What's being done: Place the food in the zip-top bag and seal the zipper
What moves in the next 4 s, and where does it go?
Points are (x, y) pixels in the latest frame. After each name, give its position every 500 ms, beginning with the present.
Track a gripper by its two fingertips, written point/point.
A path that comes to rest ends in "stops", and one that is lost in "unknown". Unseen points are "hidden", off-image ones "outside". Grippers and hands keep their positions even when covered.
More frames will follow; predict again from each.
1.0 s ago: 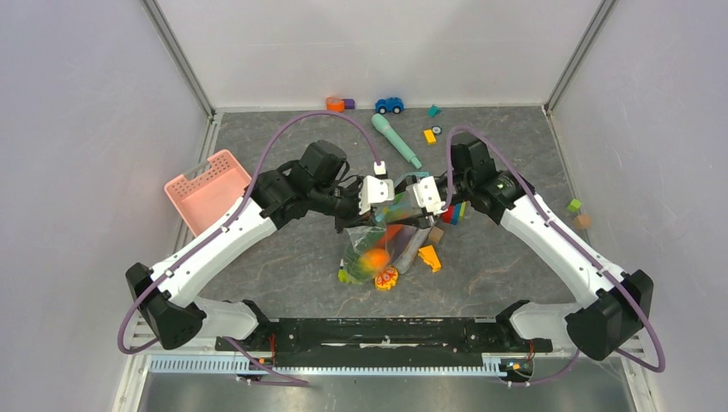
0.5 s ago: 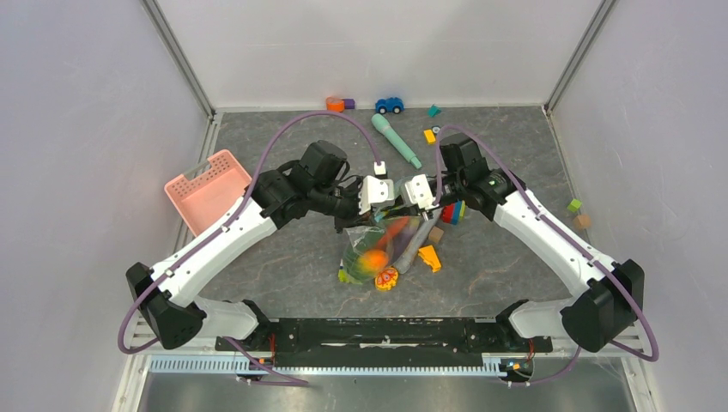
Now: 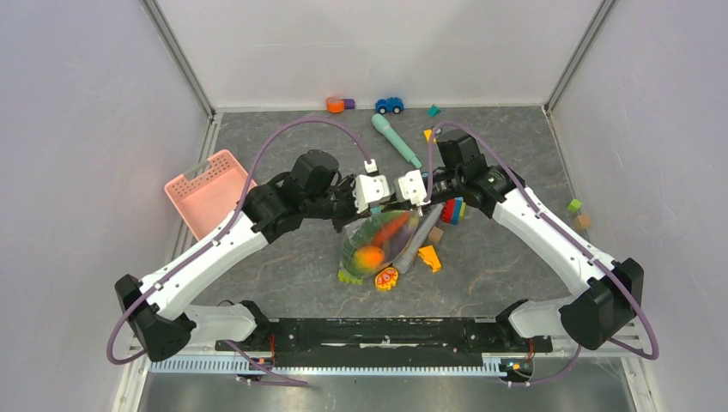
clear zip-top bag with toy food: (378, 242) (384, 213) (381, 208) (377, 206) (377, 206) (377, 207) (378, 205) (366, 195) (354, 187)
robot's left gripper: (369, 213)/(369, 213) (361, 190)/(361, 190) (349, 182)/(349, 182) (343, 181)/(343, 181) (341, 183)/(341, 183) (343, 185)/(343, 185) (342, 186)/(342, 187) (305, 172)/(338, 186) (263, 172)/(301, 169)
robot's right gripper: (382, 206)/(382, 205) (400, 181)/(400, 180) (407, 175)/(407, 174) (417, 170)/(417, 169) (422, 168)/(422, 167) (425, 168)/(425, 167) (423, 169)/(423, 168) (397, 159)/(397, 159) (384, 145)/(407, 124)

